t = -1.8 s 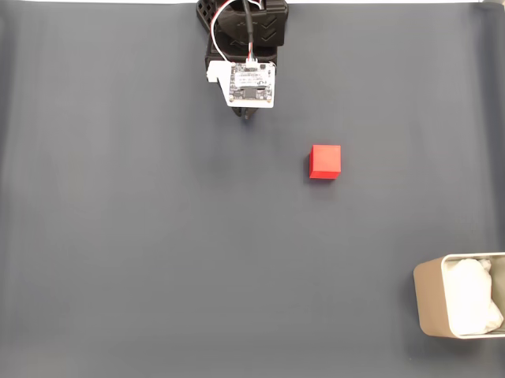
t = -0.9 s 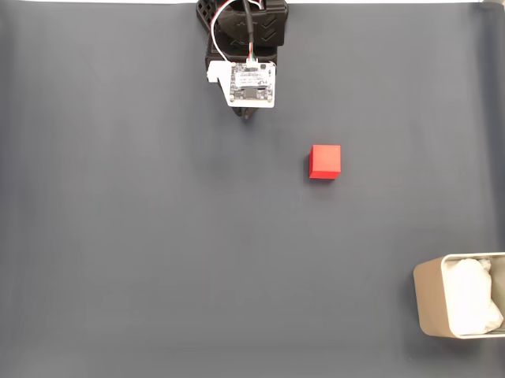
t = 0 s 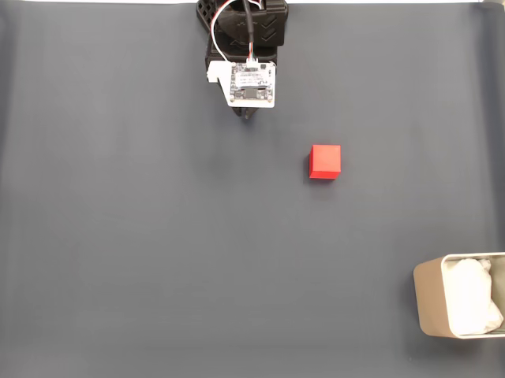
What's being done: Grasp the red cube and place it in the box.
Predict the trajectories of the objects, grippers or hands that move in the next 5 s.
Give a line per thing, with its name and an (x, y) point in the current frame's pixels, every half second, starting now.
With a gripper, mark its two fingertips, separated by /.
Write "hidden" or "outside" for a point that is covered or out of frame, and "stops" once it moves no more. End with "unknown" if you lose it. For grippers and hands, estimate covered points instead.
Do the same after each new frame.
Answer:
gripper: (263, 105)/(263, 105) (274, 141)/(274, 141) (281, 148)/(281, 148) (284, 152)/(284, 152) (302, 126)/(304, 125) (323, 114)/(333, 111) (324, 118)/(348, 107) (331, 130)/(365, 113) (330, 138)/(372, 117) (329, 145)/(371, 123) (331, 154)/(373, 132)

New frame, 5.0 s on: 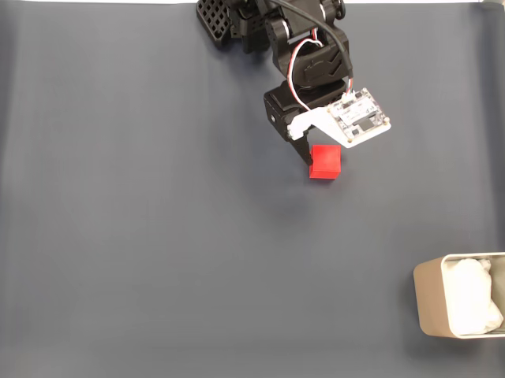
red cube: (325, 161) (326, 161) (326, 161) (327, 161) (334, 160) (337, 159) (337, 159) (337, 159) (352, 166) (372, 174) (396, 189)
gripper: (331, 154)/(373, 132) (329, 154)/(371, 133) (329, 154)/(371, 132) (331, 157)/(374, 135) (338, 154)/(380, 130) (340, 154)/(383, 130) (345, 159)/(364, 148) (343, 157)/(361, 146) (342, 154)/(360, 143) (374, 166)/(393, 153) (410, 186)/(431, 172)

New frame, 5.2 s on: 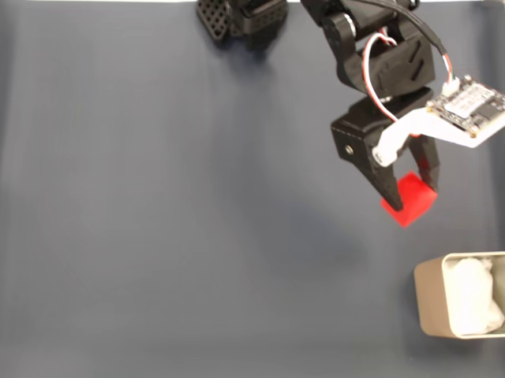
red cube: (409, 198) (430, 226) (445, 246) (460, 259) (476, 272) (491, 285) (489, 285) (488, 285) (486, 282) (469, 290) (461, 294)
gripper: (422, 196)/(443, 181) (444, 220)/(467, 206) (461, 238)/(484, 223) (486, 255)/outside outside outside outside outside outside outside outside

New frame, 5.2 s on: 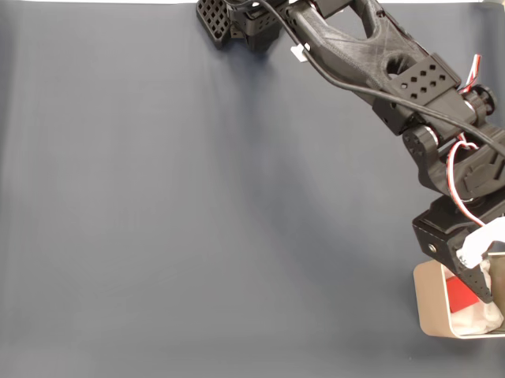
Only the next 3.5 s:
gripper: outside outside (391, 280)/(391, 280) (286, 178)/(286, 178) (270, 140)/(270, 140) (264, 109)/(264, 109) (262, 104)/(262, 104) (262, 104)/(262, 104)

